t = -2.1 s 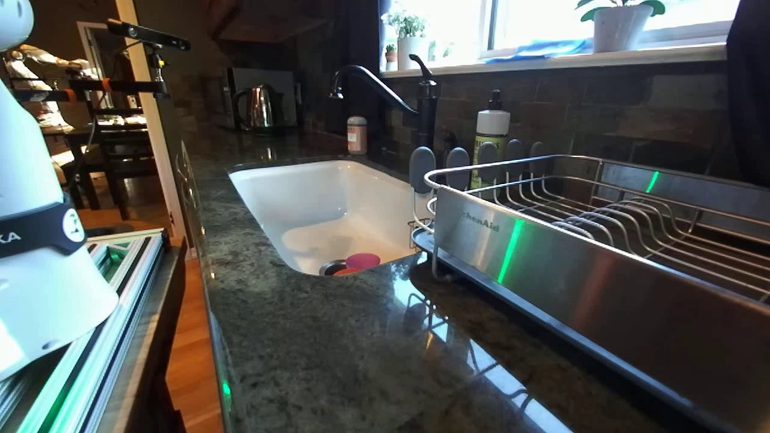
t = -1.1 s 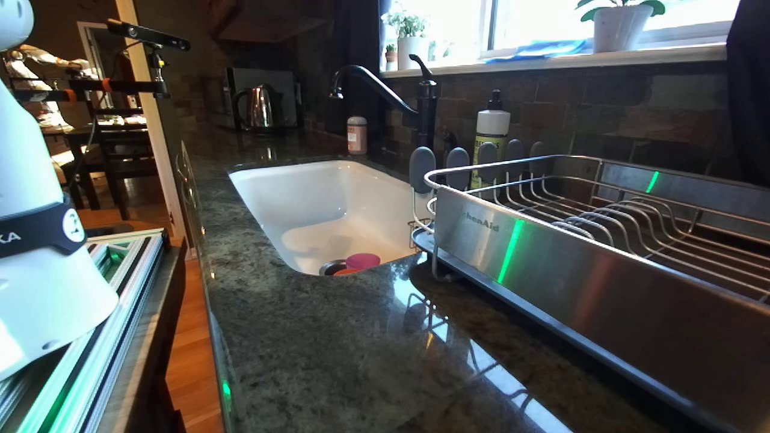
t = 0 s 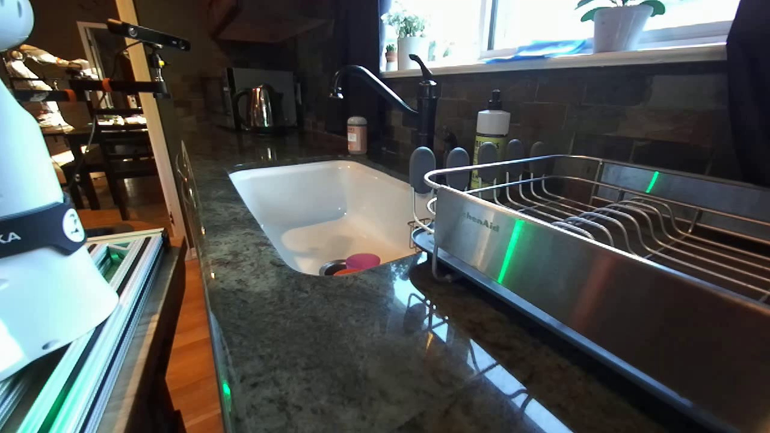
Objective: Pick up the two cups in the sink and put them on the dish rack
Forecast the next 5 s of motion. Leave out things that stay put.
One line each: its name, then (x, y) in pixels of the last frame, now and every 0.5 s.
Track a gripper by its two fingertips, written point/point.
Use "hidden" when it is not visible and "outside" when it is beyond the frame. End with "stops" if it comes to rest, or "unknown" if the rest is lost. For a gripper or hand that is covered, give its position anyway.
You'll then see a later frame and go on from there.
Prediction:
orange cup: (355, 291) (355, 291) (355, 291) (355, 291) (355, 291) (355, 291) (355, 291) (355, 291) (355, 290) (357, 287) (363, 275)
purple cup: (362, 272) (362, 272) (362, 272) (362, 272) (362, 272) (362, 272) (362, 272) (362, 272) (362, 272) (362, 271) (367, 257)
gripper: outside (353, 11)/(316, 15) (353, 104)/(322, 98) (345, 129)/(315, 120) (357, 177)/(334, 165) (346, 239)/(329, 224) (364, 261)/(349, 243) (380, 261)/(366, 242) (371, 269)/(361, 252) (370, 282)/(364, 267) (374, 279)/(372, 275)

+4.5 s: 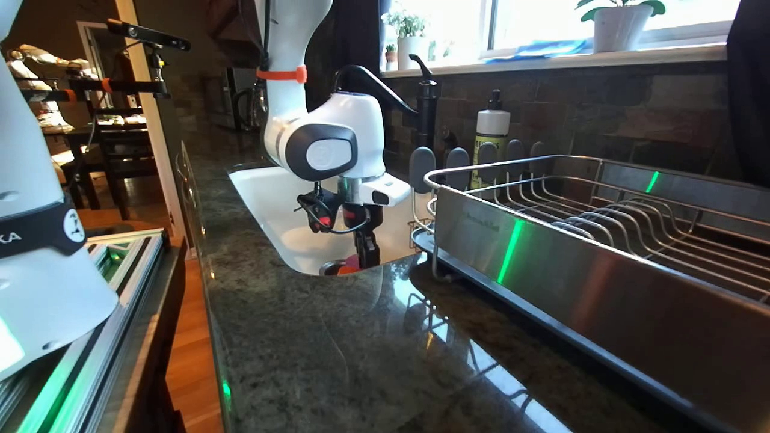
orange cup: (356, 287) (363, 275) (369, 263) (348, 232) (391, 189) (437, 97) hidden (509, 8) (528, 87) (535, 134) (540, 176)
purple cup: (362, 272) (367, 258) (372, 244) (352, 210) (398, 168) (449, 84) hidden (546, 2) (545, 69) (551, 113) (558, 153)
gripper: (370, 281)/(364, 266) (373, 280)/(372, 276) (378, 250)/(377, 248) (354, 218)/(353, 215) (403, 172)/(402, 169) (450, 70)/(449, 69) outside outside (544, 65)/(542, 63) (564, 108)/(562, 105) (558, 157)/(558, 154)

